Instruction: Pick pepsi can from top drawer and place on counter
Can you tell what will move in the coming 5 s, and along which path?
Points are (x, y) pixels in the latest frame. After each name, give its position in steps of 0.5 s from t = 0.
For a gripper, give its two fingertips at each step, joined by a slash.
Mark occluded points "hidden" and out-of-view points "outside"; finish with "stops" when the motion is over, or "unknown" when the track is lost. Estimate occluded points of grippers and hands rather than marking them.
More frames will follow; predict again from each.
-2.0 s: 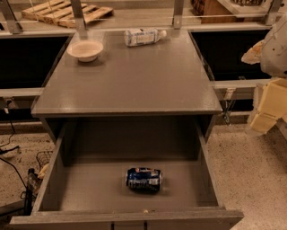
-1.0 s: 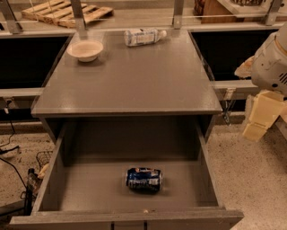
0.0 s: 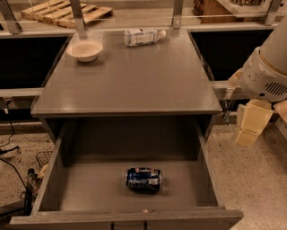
robot gripper with yellow fingers: (241, 148)/(229, 82) (238, 152)/(225, 85) (238, 157)/(216, 88) (229, 162)/(208, 94) (204, 177)/(186, 112) (201, 177)/(186, 113) (196, 176)/(187, 115) (193, 178)/(184, 118) (185, 184)/(176, 128) (182, 184)/(172, 129) (178, 186)/(168, 130)

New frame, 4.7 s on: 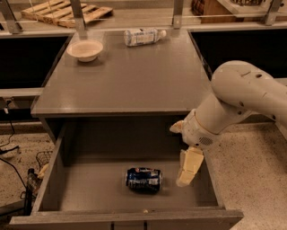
robot gripper with yellow fingers: (181, 185)/(171, 129) (176, 186)/(166, 130) (170, 187)/(161, 132) (167, 188)/(162, 132) (166, 188)/(161, 133) (160, 190)/(157, 137) (153, 192)/(153, 140) (149, 192)/(151, 141) (148, 190)/(152, 141) (148, 192)/(151, 143) (148, 194)/(151, 145)

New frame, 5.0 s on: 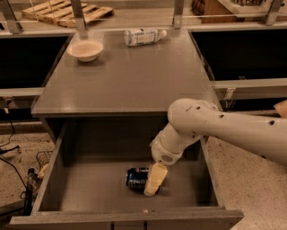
blue pepsi can: (144, 179) (144, 179) (144, 179) (144, 179) (144, 178) (144, 176) (144, 176) (144, 175) (145, 169) (147, 160) (151, 148)
robot gripper with yellow fingers: (148, 194)/(151, 145) (148, 195)/(150, 147) (147, 196)/(149, 149) (147, 194)/(148, 154) (145, 186)/(145, 164) (145, 185)/(145, 166) (145, 185)/(145, 166) (145, 184)/(145, 165) (146, 179)/(146, 159) (149, 170)/(149, 150) (152, 159)/(152, 137)

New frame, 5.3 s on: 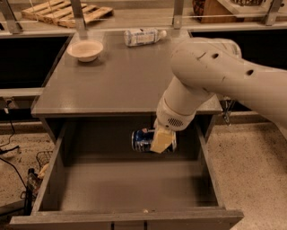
blue pepsi can: (154, 140) (155, 122) (155, 106) (153, 95) (152, 84) (151, 82) (151, 86) (150, 85) (149, 83) (150, 87) (150, 87)
robot gripper with yellow fingers: (155, 152)/(155, 129) (155, 133)/(156, 111) (155, 117)/(156, 95) (154, 105)/(155, 84) (153, 93)/(154, 73) (153, 91)/(153, 72) (152, 94)/(152, 76) (151, 93)/(152, 75) (150, 90)/(151, 73) (152, 94)/(152, 77) (152, 94)/(152, 77)

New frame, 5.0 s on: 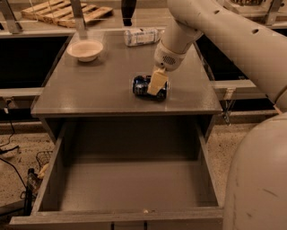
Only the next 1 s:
robot gripper with yellow fingers: (152, 94)/(152, 77) (152, 96)/(153, 73) (152, 102)/(155, 60)

